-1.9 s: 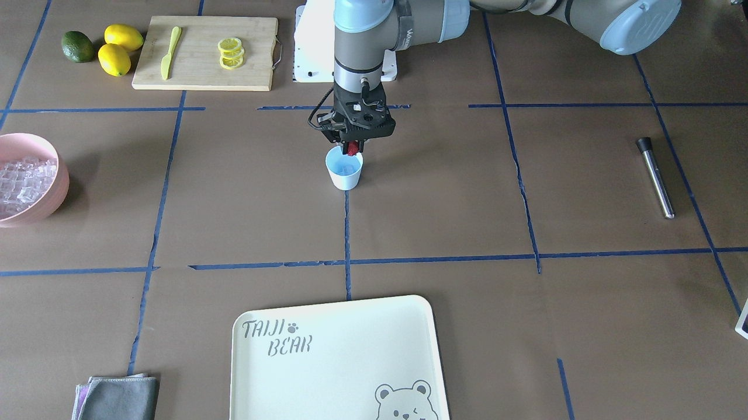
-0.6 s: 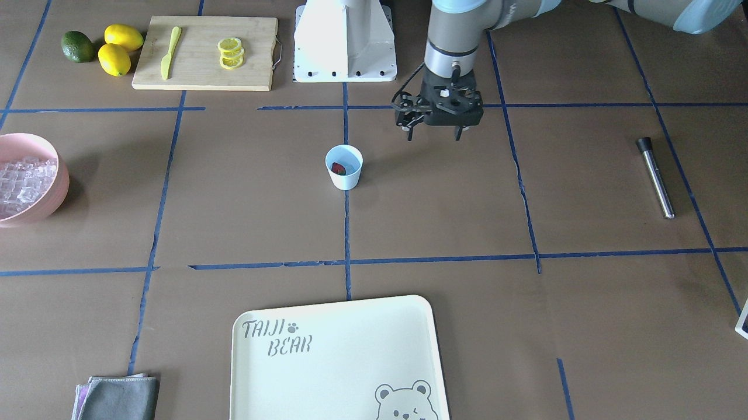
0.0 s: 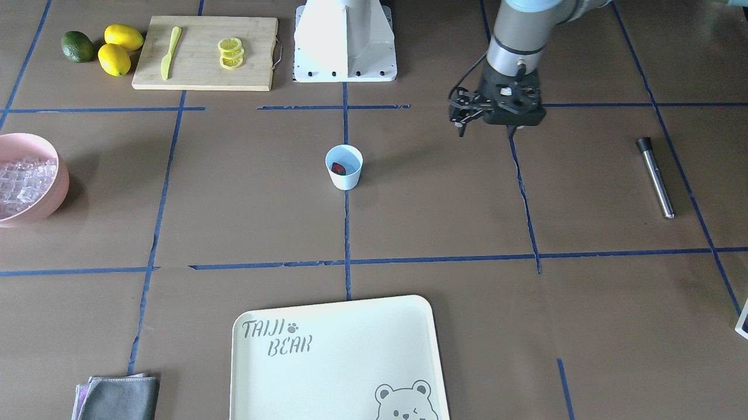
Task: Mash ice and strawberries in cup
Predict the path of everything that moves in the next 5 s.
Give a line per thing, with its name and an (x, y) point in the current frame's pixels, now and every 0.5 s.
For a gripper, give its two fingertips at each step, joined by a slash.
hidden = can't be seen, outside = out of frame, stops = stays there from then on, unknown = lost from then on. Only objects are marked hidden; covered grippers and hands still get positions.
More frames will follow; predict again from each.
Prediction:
steel muddler with black tip: (656, 177) (656, 177) (656, 177) (656, 177) (656, 177) (656, 177) (656, 177) (656, 177) (642, 184) (626, 191) (548, 180)
robot's left gripper: (580, 137)/(534, 134) (700, 134)/(651, 129) (737, 167)/(694, 162) (720, 189)/(682, 186) (696, 195)/(659, 192) (683, 198)/(646, 194) (676, 199)/(642, 196) (661, 201)/(650, 199) (649, 209)/(637, 206) (614, 224)/(602, 216) (543, 220)/(532, 208)

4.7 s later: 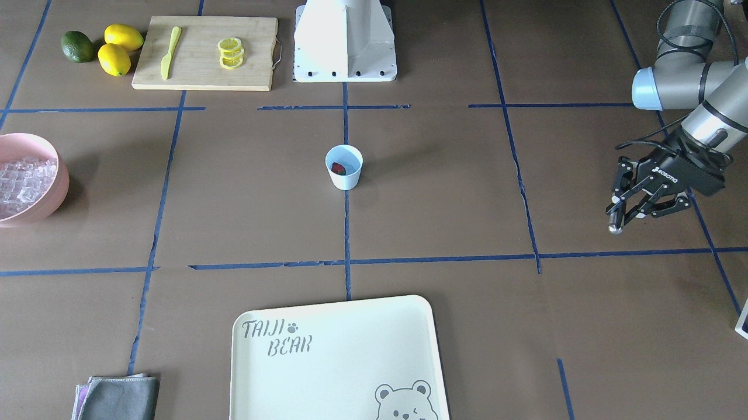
steel muddler with black tip: (621, 194) (507, 171) (393, 149) (361, 141) (351, 136) (340, 131) (342, 136) (347, 144) (345, 138) (338, 126) (367, 135)
robot's left gripper: (595, 229)/(582, 219) (505, 207)/(494, 194) (380, 162)/(373, 148) (329, 126)/(322, 113) (316, 116)/(310, 104) (330, 125)/(323, 113) (336, 133)/(330, 121) (343, 143)/(337, 132) (340, 132)/(333, 120) (332, 128)/(324, 116) (354, 150)/(344, 140)

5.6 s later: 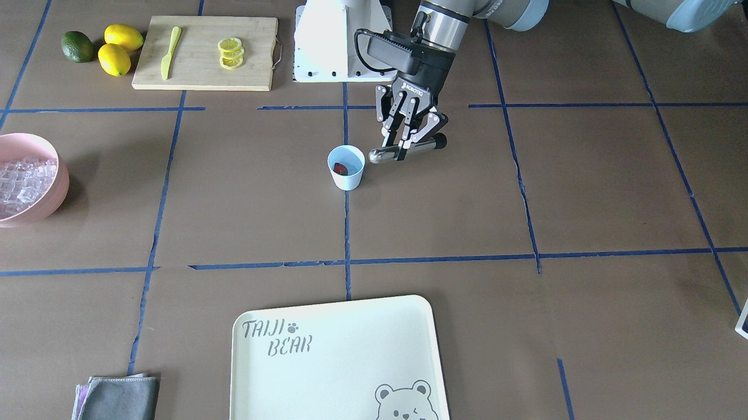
steel muddler with black tip: (408, 148) (487, 148) (566, 147) (630, 150) (651, 163) (664, 172) (662, 174) stops
robot's left gripper: (426, 172)/(415, 166) (523, 187)/(509, 181) (602, 181)/(587, 183) (643, 174)/(629, 175) (665, 184)/(653, 184) (673, 195)/(662, 195) (677, 196)/(659, 197) (690, 193)/(652, 193) outside/(709, 176) outside outside

